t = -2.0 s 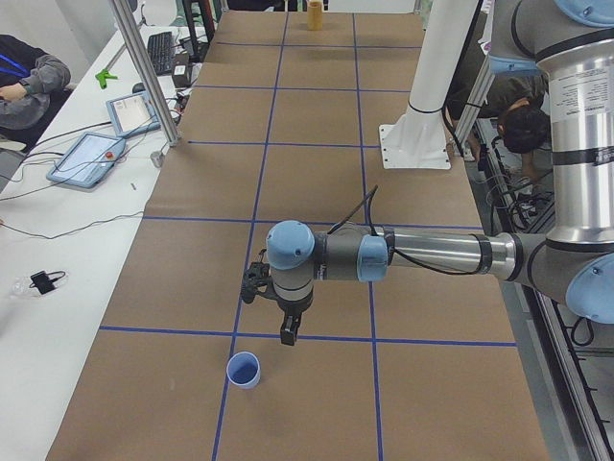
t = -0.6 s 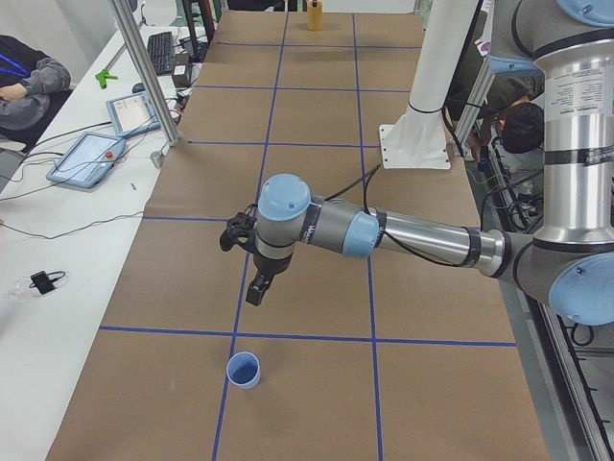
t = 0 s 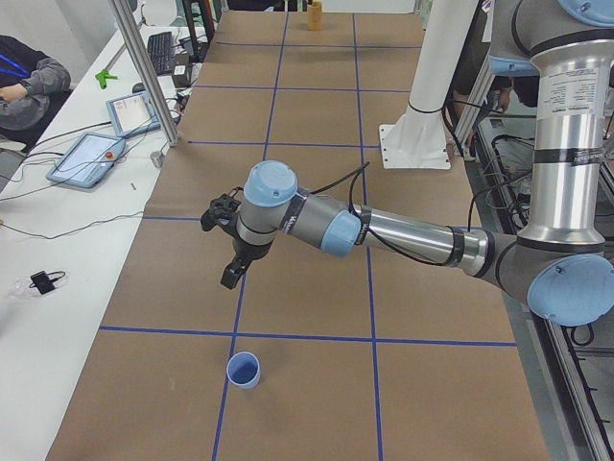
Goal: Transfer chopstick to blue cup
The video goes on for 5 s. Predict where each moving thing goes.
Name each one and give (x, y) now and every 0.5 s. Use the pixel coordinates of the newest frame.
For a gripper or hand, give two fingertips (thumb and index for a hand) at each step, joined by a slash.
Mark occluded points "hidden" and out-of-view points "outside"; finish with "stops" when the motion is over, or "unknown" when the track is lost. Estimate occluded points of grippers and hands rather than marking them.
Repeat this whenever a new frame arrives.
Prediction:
blue cup: (244, 371) (244, 371) (244, 371) (244, 371) (243, 367) (241, 357) (238, 335) (235, 245) (250, 200) (272, 170) (294, 139)
robot's left gripper: (232, 286)/(253, 259) (226, 290)/(248, 263) (218, 336)/(239, 306) (235, 355)/(252, 325) (242, 363)/(256, 335) (248, 357)/(251, 351) (243, 319)/(244, 318) (235, 240)/(236, 239) (259, 173)/(260, 172) (286, 135)/(287, 134) (299, 122)/(300, 121)

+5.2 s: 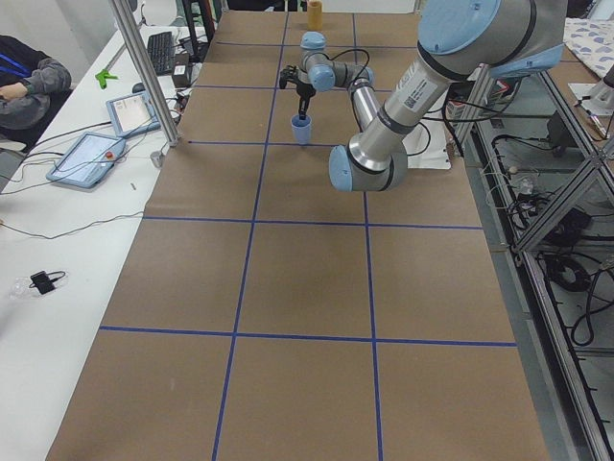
hand on the left: (3, 90)/(1, 95) (3, 90)/(1, 95) (3, 90)/(1, 95) (3, 90)/(1, 95) (3, 90)/(1, 95) (3, 90)/(1, 94) (3, 89)/(1, 94) (3, 89)/(1, 94) (3, 89)/(1, 94) (6, 86)/(4, 92) (16, 76)/(11, 86)
robot's left gripper: (302, 121)/(302, 120) (303, 123)/(304, 123) (307, 124)/(307, 123) (306, 123)/(309, 113) (297, 110)/(304, 96) (255, 135)/(269, 123) (223, 182)/(241, 166) (224, 245)/(240, 223) (218, 315)/(236, 285) (229, 328)/(245, 294) (233, 325)/(249, 291)
robot's right gripper: (303, 9)/(303, 2) (303, 9)/(303, 2) (303, 9)/(303, 2) (303, 9)/(303, 2) (303, 10)/(303, 3) (304, 10)/(303, 3) (305, 11)/(304, 3) (305, 11)/(305, 4) (312, 11)/(311, 4) (320, 10)/(318, 2) (323, 7)/outside

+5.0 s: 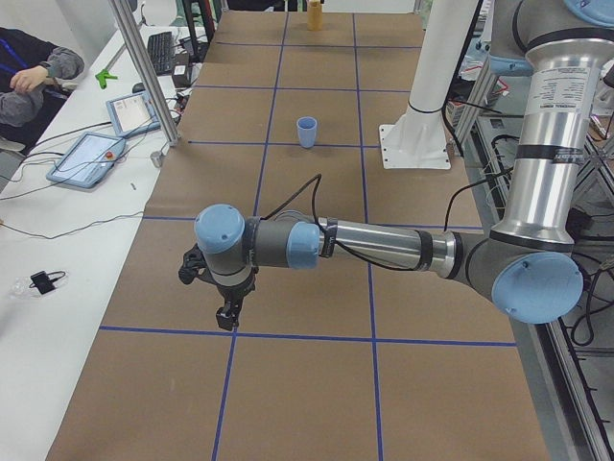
hand on the left: (16, 76)/(11, 85) (28, 66)/(22, 71) (39, 56)/(33, 56) (51, 46)/(43, 41) (54, 45)/(51, 43) (57, 45)/(58, 46) (59, 45)/(65, 50) (50, 47)/(58, 51) (38, 49)/(48, 51) (29, 50)/(41, 51) (25, 47)/(39, 50)
robot's left gripper: (233, 324)/(249, 291) (248, 324)/(263, 291) (254, 324)/(269, 291) stops
robot's right gripper: (323, 7)/outside (319, 1)/outside (315, 4)/outside (312, 4)/outside (308, 2)/outside (306, 1)/outside (304, 1)/outside (304, 1)/outside outside outside outside

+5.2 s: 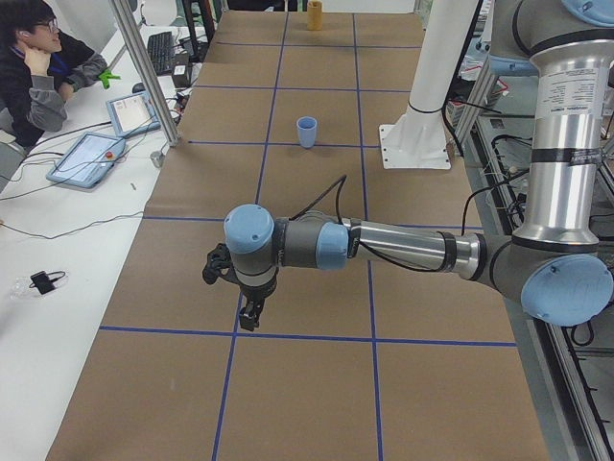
pink chopstick: hidden hidden hidden hidden (286, 19) (287, 40) (288, 65) (289, 91) (291, 98) (295, 100) (298, 102)
robot's right gripper: outside outside outside outside outside (272, 30)/(273, 30) (274, 54)/(275, 53) (276, 76)/(277, 75) (276, 81)/(278, 81) (278, 74)/(280, 73) (283, 79)/(284, 78)

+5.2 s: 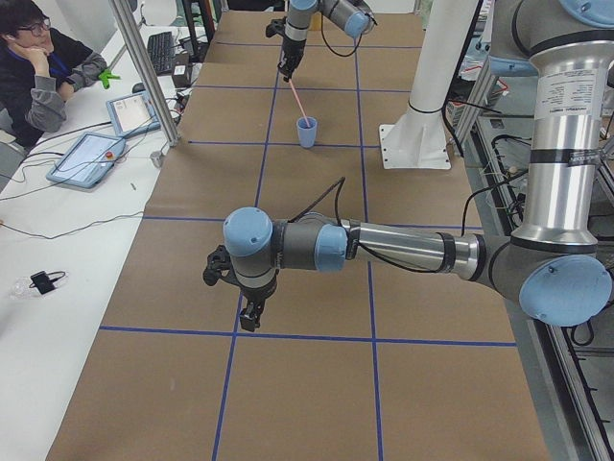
pink chopstick: (299, 103) (303, 110) (303, 116) stops
robot's left gripper: (256, 325)/(270, 292) (256, 325)/(270, 292) (256, 325)/(270, 292) (256, 325)/(270, 292) (256, 325)/(271, 292) (260, 326)/(270, 291) (263, 329)/(273, 295) (274, 340)/(286, 306) stops
robot's right gripper: (286, 82)/(287, 81) (291, 91)/(292, 90) (293, 98)/(294, 97) (290, 99)/(296, 93) (276, 79)/(286, 69) (264, 52)/(269, 40) (271, 38)/(271, 28) (296, 22)/(295, 12) (316, 16)/(317, 7) stops

